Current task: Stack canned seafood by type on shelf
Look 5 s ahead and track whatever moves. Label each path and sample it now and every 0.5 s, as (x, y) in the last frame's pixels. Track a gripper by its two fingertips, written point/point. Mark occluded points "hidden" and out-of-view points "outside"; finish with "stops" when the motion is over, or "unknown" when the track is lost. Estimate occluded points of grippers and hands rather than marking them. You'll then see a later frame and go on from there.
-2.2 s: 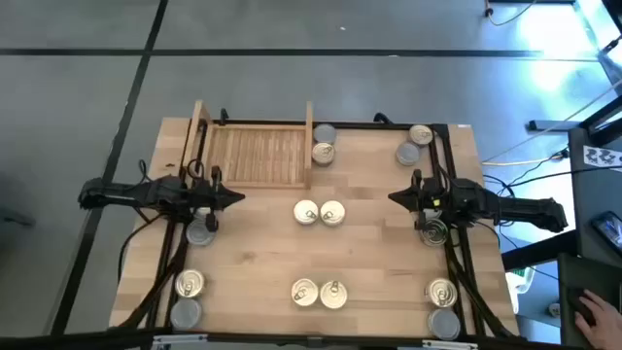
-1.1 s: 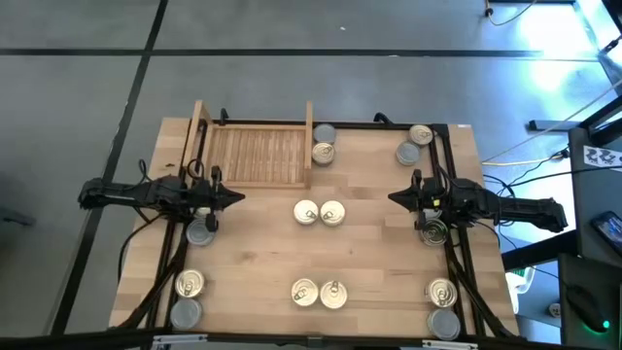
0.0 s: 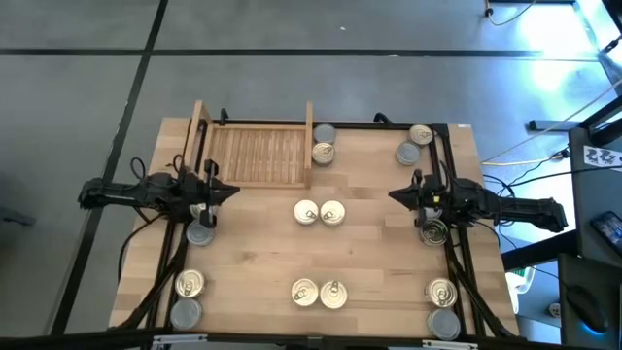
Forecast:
robot's left gripper: (240, 189)/(240, 190) (252, 181)/(252, 182) (294, 182)/(294, 182) (331, 203)/(331, 203) (333, 210)/(333, 210) (334, 203)/(335, 215) (334, 197)/(336, 211) (330, 205)/(330, 218) (346, 210)/(346, 222) (340, 209)/(340, 221) (338, 210)/(337, 222)
robot's right gripper: (388, 193)/(388, 192) (389, 187)/(389, 186) (389, 187)/(389, 186) (389, 187)/(389, 186) (388, 188)/(388, 187) (388, 192)/(388, 189) (383, 197)/(385, 186) (374, 204)/(375, 192) (365, 205)/(365, 192) (365, 219)/(362, 205) (355, 232)/(349, 213)

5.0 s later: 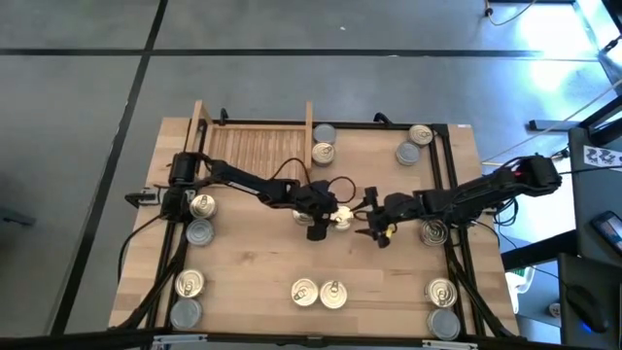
gold pull-tab seafood can: (341, 218) (345, 213) (348, 211) (351, 211) (348, 208) (346, 206) (342, 203) (315, 194) (279, 181) hidden (228, 143)
robot's left gripper: (338, 210)/(337, 222) (337, 207)/(338, 218) (339, 205)/(340, 215) (341, 199)/(341, 211) (342, 201)/(338, 216) (346, 193)/(343, 214) (346, 201)/(343, 213) (318, 186)/(318, 199) (263, 161)/(269, 172) (243, 145)/(250, 154) (227, 138)/(234, 146)
robot's right gripper: (355, 232)/(349, 213) (354, 225)/(347, 209) (353, 215)/(346, 201) (357, 214)/(354, 205) (365, 218)/(364, 205) (352, 212)/(354, 199) (342, 215)/(343, 202) (357, 223)/(359, 194) (358, 220)/(361, 195) (353, 211)/(358, 188) (352, 212)/(358, 189)

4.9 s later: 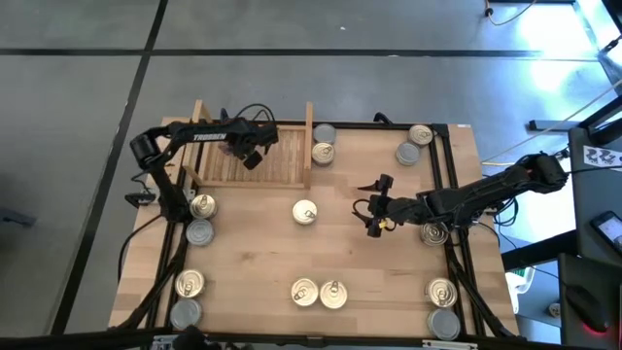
gold pull-tab seafood can: (229, 145) (221, 136) (220, 137) (221, 139) (221, 142) (223, 141) hidden hidden (221, 134) stops
robot's left gripper: (230, 140)/(237, 147) (219, 130)/(227, 137) (217, 134)/(225, 141) (219, 136)/(230, 146) (225, 135)/(235, 146) (231, 141)/(241, 152) (220, 129)/(231, 140) (275, 146)/(283, 159) (306, 194)/(307, 211) (301, 201)/(302, 212) (310, 212)/(310, 223)
robot's right gripper: (352, 212)/(358, 189) (352, 212)/(358, 189) (352, 212)/(358, 189) (352, 212)/(358, 189) (352, 212)/(358, 189) (352, 212)/(358, 189) (352, 212)/(358, 189) (352, 212)/(357, 189) (349, 217)/(353, 194) (340, 225)/(342, 202) (335, 228)/(337, 204)

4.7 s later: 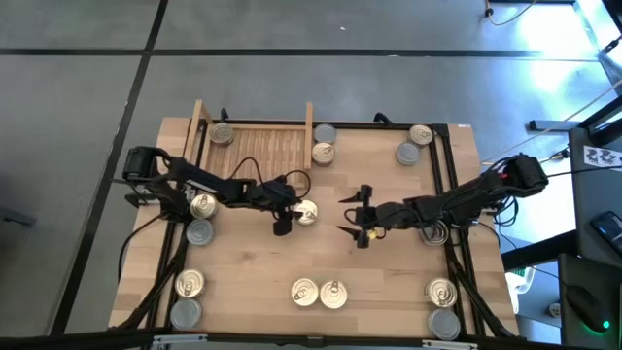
gold pull-tab seafood can: (305, 212) (317, 227) (320, 228) (321, 225) (321, 221) (326, 219) (338, 220) (339, 214) (332, 209) (328, 207) (284, 178)
robot's left gripper: (301, 204)/(303, 214) (317, 217)/(316, 229) (314, 220)/(313, 231) (312, 215)/(313, 225) (313, 213)/(314, 222) (314, 211)/(316, 220) (319, 208)/(319, 219) (329, 202)/(327, 222) (331, 202)/(329, 219) (325, 197)/(324, 210) (278, 171)/(280, 183)
robot's right gripper: (337, 226)/(338, 203) (336, 232)/(336, 208) (329, 247)/(324, 224) (331, 234)/(325, 215) (333, 229)/(325, 213) (324, 220)/(320, 212) (343, 222)/(340, 212) (341, 218)/(342, 205) (332, 215)/(333, 202) (343, 231)/(344, 204) (364, 232)/(364, 208)

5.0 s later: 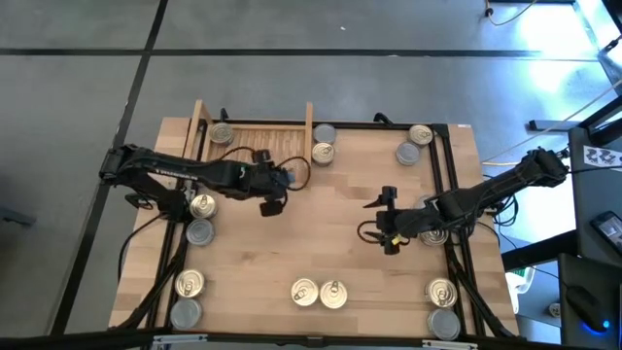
gold pull-tab seafood can: (284, 178) hidden hidden hidden (220, 130) stops
robot's left gripper: (278, 171)/(280, 183) (239, 146)/(246, 156) (224, 119)/(231, 128) (219, 122)/(224, 131) (216, 124)/(222, 133) (216, 126)/(221, 135) (217, 124)/(222, 134) (217, 123)/(221, 133) (217, 124)/(222, 133) (217, 120)/(226, 140) (220, 122)/(229, 141)

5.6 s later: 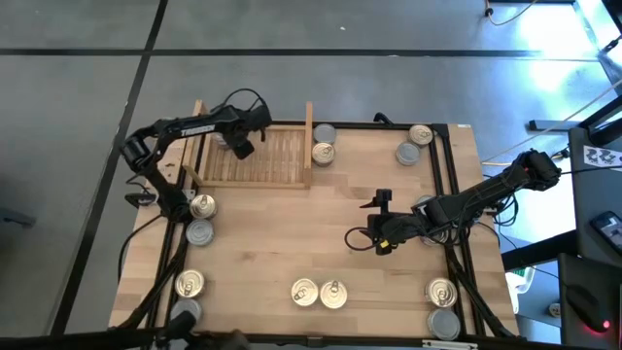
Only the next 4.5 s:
gold pull-tab seafood can: (304, 293) (304, 293) (304, 293) (304, 293) (305, 290) (306, 280) (308, 269) (309, 259) (310, 249) (311, 239)
robot's left gripper: (223, 122)/(235, 140) (252, 127)/(265, 146) (282, 134)/(296, 154) (290, 170)/(299, 195) (302, 227)/(306, 253) (307, 278)/(308, 296) (306, 262)/(309, 278) (311, 240)/(315, 255) (307, 242)/(309, 253) (300, 236)/(302, 242)
robot's right gripper: (360, 231)/(360, 208) (360, 230)/(360, 207) (361, 234)/(360, 212) (360, 236)/(359, 213) (358, 243)/(357, 220) (348, 264)/(344, 241) (347, 270)/(343, 249) (342, 262)/(339, 239) (331, 266)/(324, 245) (323, 255)/(316, 237)

